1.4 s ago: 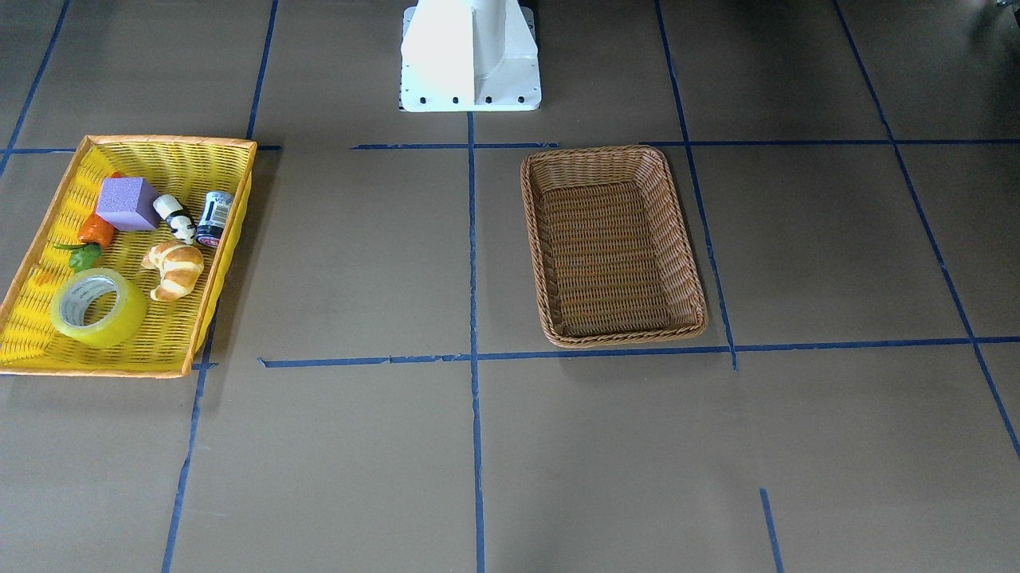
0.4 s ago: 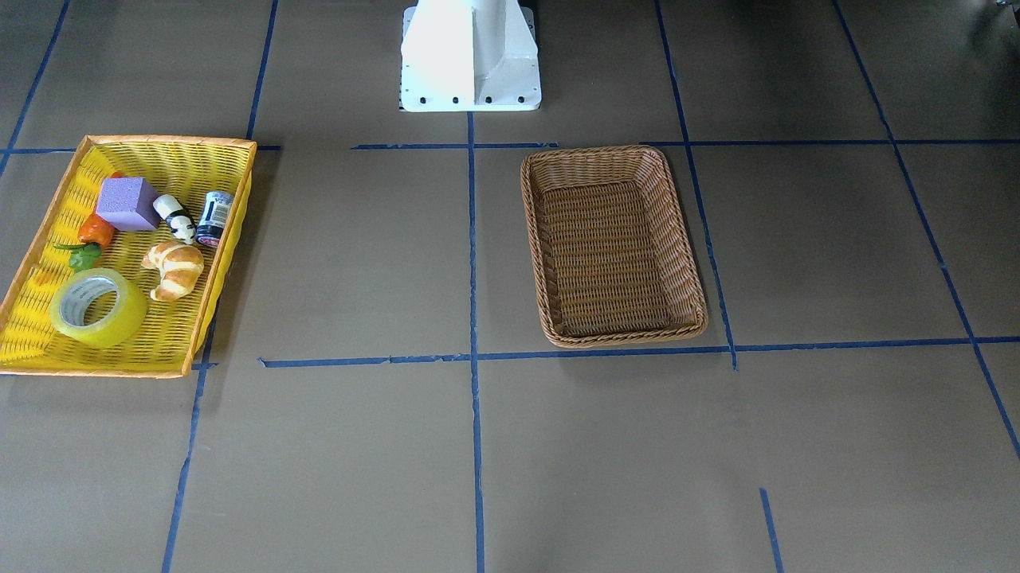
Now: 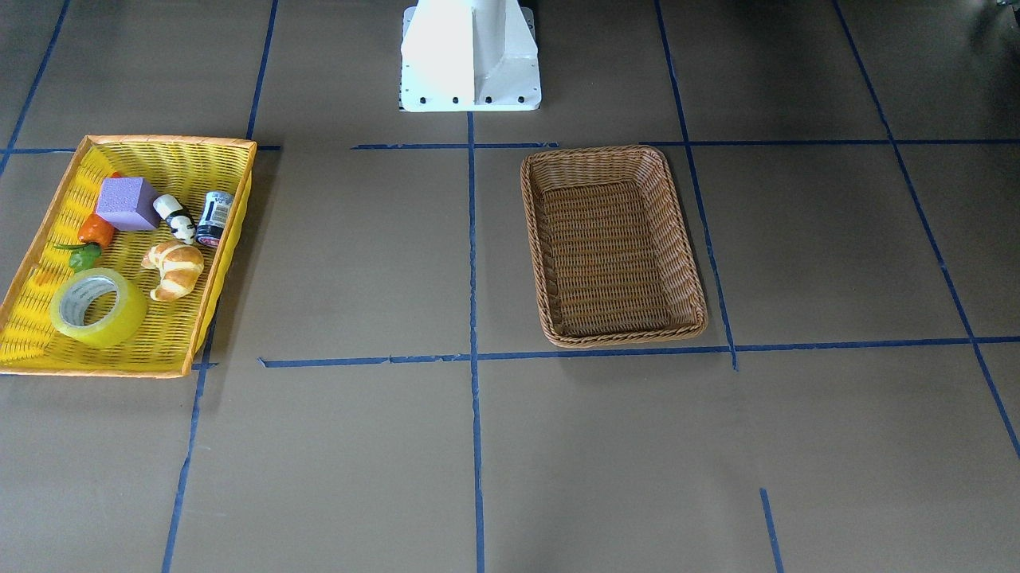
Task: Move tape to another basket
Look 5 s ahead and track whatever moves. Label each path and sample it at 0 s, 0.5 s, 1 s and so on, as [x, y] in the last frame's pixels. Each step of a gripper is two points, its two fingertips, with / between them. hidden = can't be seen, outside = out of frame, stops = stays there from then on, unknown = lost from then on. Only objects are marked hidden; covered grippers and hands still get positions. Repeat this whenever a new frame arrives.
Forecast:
yellow tape roll: [99, 307] [99, 307] [99, 307] [99, 307] [99, 307] [99, 307] [99, 307] [99, 304] [99, 299] [161, 284] [227, 268]
robot's left gripper: outside outside outside outside outside outside outside outside outside outside outside/[1011, 189]
robot's right gripper: outside outside outside [61, 286]/outside [88, 298]/[28, 304] [101, 299]/[41, 306] [102, 300]/[48, 306] [93, 303]/[66, 306] [82, 304]/[70, 306] [69, 298]/[57, 299] [185, 286]/[175, 287]

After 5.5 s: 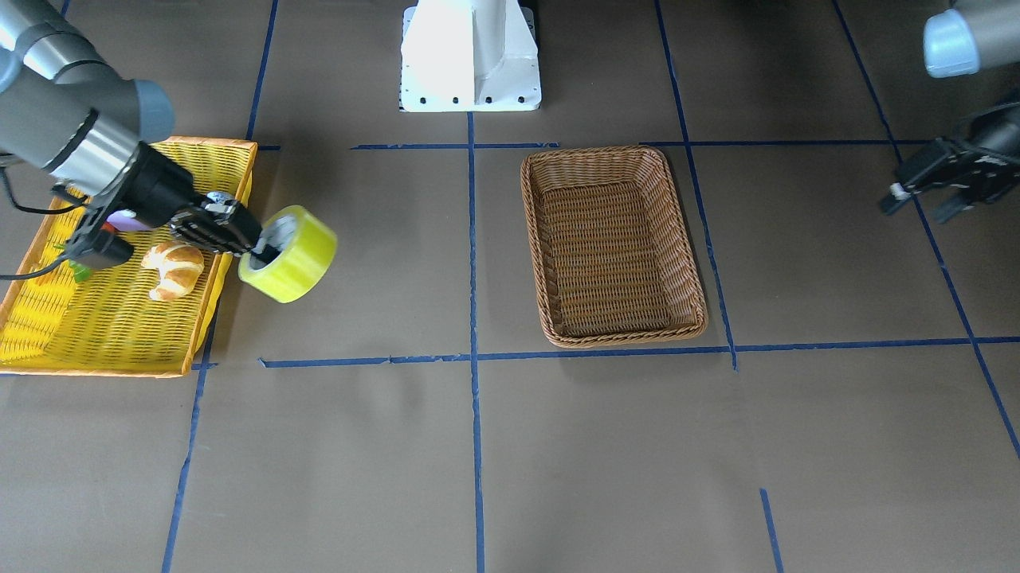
yellow tape roll: [288, 253] [366, 202] [426, 145] [472, 83] [487, 60] [496, 45] [505, 29] [507, 28] [509, 27] [515, 24] [540, 50]
robot's left gripper: [930, 219]/[882, 211] [776, 206]/[743, 193] [693, 149]/[677, 124] [598, 97]/[594, 66] [571, 73]/[567, 37] [539, 51]/[533, 15] [514, 29]/outside [509, 24]/outside [502, 18]/outside [491, 11]/[488, 2] [496, 4]/[496, 4]
robot's right gripper: [279, 258]/[271, 260] [372, 213]/[367, 216] [416, 167]/[412, 172] [468, 101]/[464, 107] [491, 45]/[486, 52] [495, 39]/[491, 46] [495, 42]/[491, 49] [497, 42]/[492, 50] [500, 43]/[495, 50] [502, 33]/[491, 53] [499, 21]/[479, 57]

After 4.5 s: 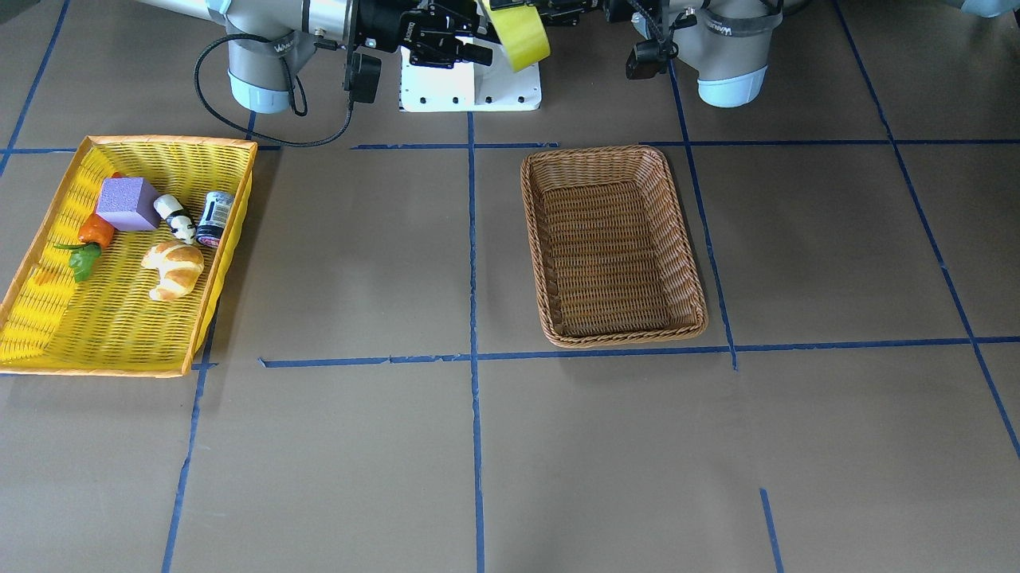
yellow tape roll: [513, 22] [538, 48] [562, 74] [584, 116] [600, 183] [604, 208] [606, 232] stops
robot's left gripper: [491, 12]/[488, 0] [495, 5]/[495, 4] [543, 39]/[543, 38] [545, 121]/[544, 120] [563, 183]/[563, 182] [572, 208]/[572, 208] [578, 222]/[575, 222] [617, 233]/[582, 235] [699, 224]/[637, 221] [831, 223]/[764, 215] [946, 208]/[879, 199]
robot's right gripper: [502, 35]/[492, 52] [499, 21]/[479, 57] [483, 44]/[464, 79] [404, 137]/[372, 163] [322, 222]/[277, 236] [239, 265]/[177, 278] [133, 275]/[58, 291] [59, 265]/outside outside outside outside

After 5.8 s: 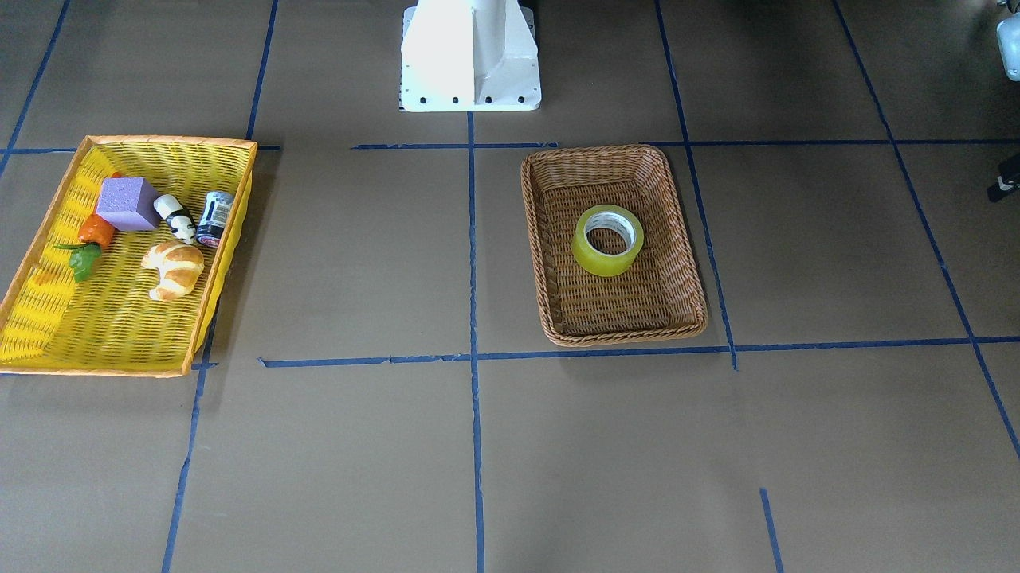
robot's left gripper: outside/[993, 197] outside outside stops

